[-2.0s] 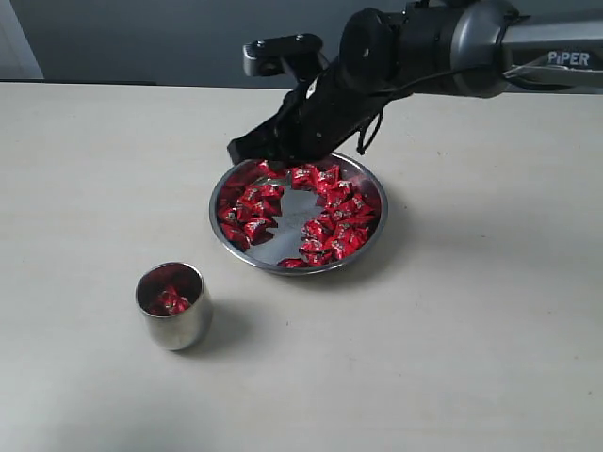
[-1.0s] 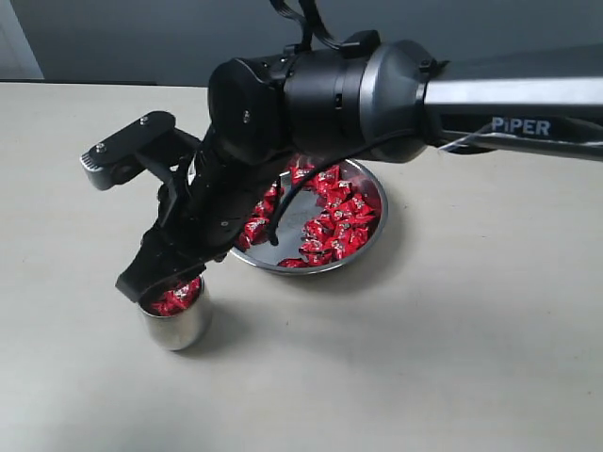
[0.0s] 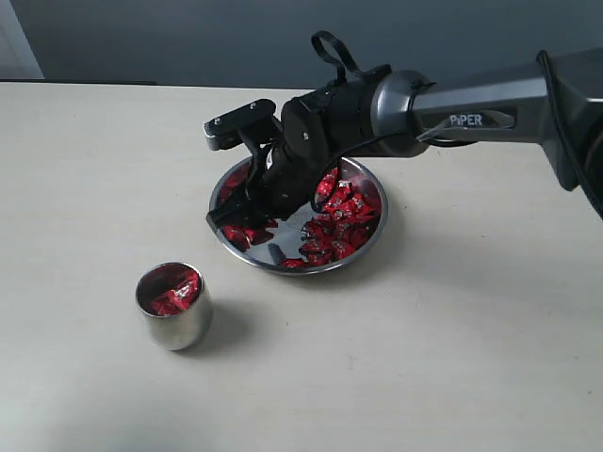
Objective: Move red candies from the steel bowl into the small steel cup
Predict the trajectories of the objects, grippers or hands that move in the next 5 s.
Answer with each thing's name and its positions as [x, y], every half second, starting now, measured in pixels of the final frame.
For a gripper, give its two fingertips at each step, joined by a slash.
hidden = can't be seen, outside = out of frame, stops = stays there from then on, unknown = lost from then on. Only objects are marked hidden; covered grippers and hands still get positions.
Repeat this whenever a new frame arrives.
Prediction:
red wrapped candy: [257, 229] [257, 229] hidden [247, 206] hidden hidden hidden [165, 299] stops
robot's right gripper: [245, 224]/[273, 210] [244, 234]/[274, 219] [254, 235]/[267, 228] [242, 190]/[256, 184] [172, 249]/[189, 238] [159, 288]/[176, 274] [152, 292]/[181, 267] [200, 256]/[232, 226] [255, 205]/[285, 191] [251, 213]/[281, 201] [275, 209]/[278, 209]

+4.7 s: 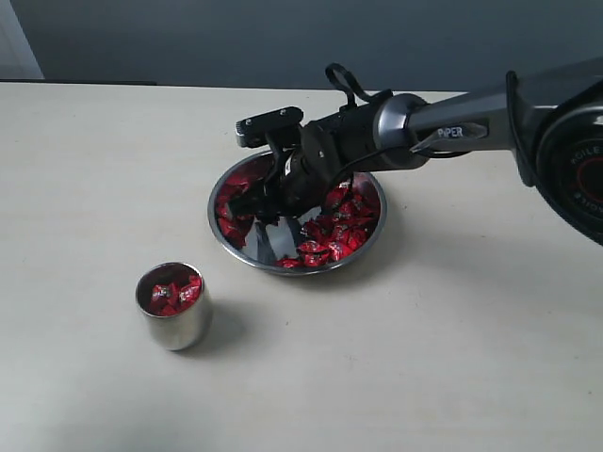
robot's right gripper: [261, 215]/[290, 204] [276, 208]/[277, 208] [252, 193]/[253, 193] [191, 261]/[192, 260] [166, 299]/[167, 298] [153, 311]/[180, 286] [245, 188]/[270, 172] [266, 171]/[289, 162] [260, 189]/[287, 179] [262, 194]/[290, 185] [275, 195]/[281, 192]

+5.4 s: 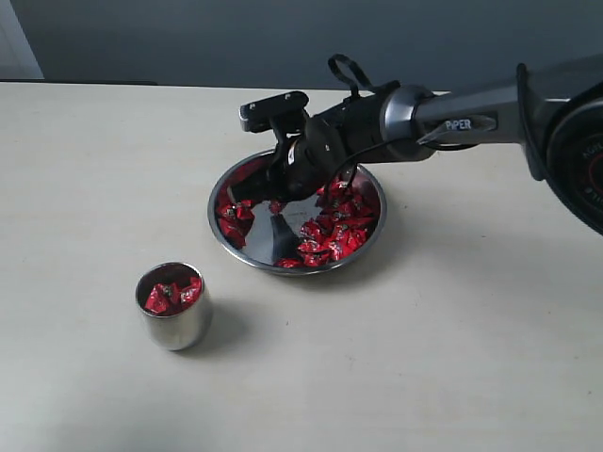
red wrapped candy: [277, 201] [263, 165] [253, 149] [234, 151] [210, 188] [189, 233] [176, 257] [173, 278] [171, 298] stops
robot's right gripper: [279, 190]/[279, 189] [270, 153]/[270, 153] [256, 135]/[256, 135] [233, 127]/[233, 127] [177, 173]/[177, 172] [164, 210]/[164, 210] [162, 237]/[163, 237] [151, 269]/[169, 254] [288, 200]/[311, 187] [258, 196]/[288, 185] [245, 198]/[275, 193]

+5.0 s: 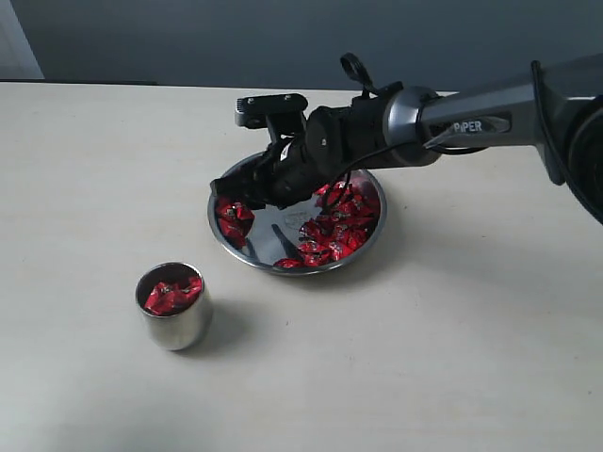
red wrapped candy: [243, 214] [243, 212] hidden hidden hidden hidden hidden [160, 294] [159, 290] stops
robot's right gripper: [245, 198]/[275, 194] [242, 190]/[272, 186] [239, 205]/[268, 200] [254, 209]/[256, 209] [248, 182]/[248, 182] [213, 197]/[214, 197] [180, 273]/[180, 273] [167, 292]/[167, 292] [160, 301]/[181, 283] [269, 204]/[286, 192] [281, 184]/[303, 173]

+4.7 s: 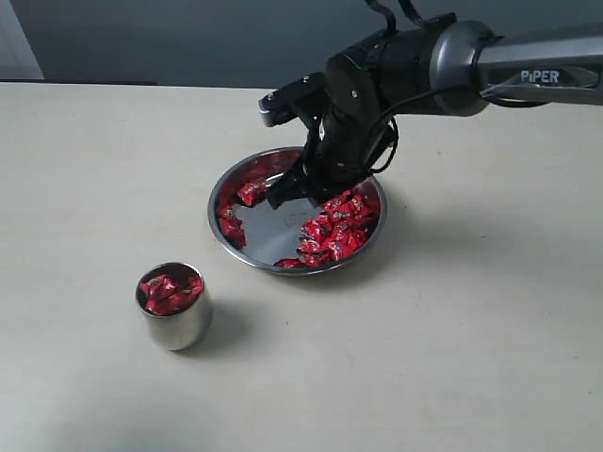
red wrapped candy: [252, 194] [252, 194] [251, 194] [247, 185] [243, 172] [239, 161] hidden hidden hidden hidden [187, 298]
robot's right gripper: [310, 202]/[327, 193] [261, 177]/[291, 166] [249, 185]/[278, 179] [237, 196]/[264, 191] [244, 196]/[256, 194] [222, 175]/[235, 172] [176, 247]/[190, 239] [190, 269]/[203, 260] [169, 278]/[183, 268] [165, 290]/[183, 275] [159, 306]/[188, 284]

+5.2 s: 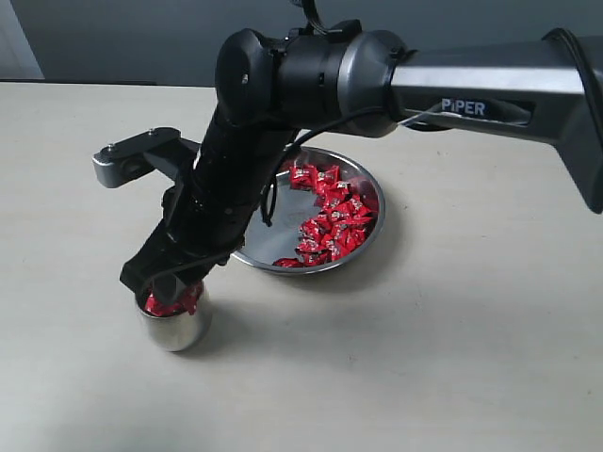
red wrapped candy: [160, 291] [166, 290] [168, 284] [169, 279] stops
robot's right gripper: [158, 303]/[186, 281] [147, 293]/[177, 272] [133, 291]/[165, 272] [152, 245]/[181, 224] [188, 220]/[215, 198] [257, 172]/[283, 157] [314, 147]/[336, 139] [299, 111]/[299, 111] [396, 142]/[397, 142] [595, 72]/[596, 72] outside

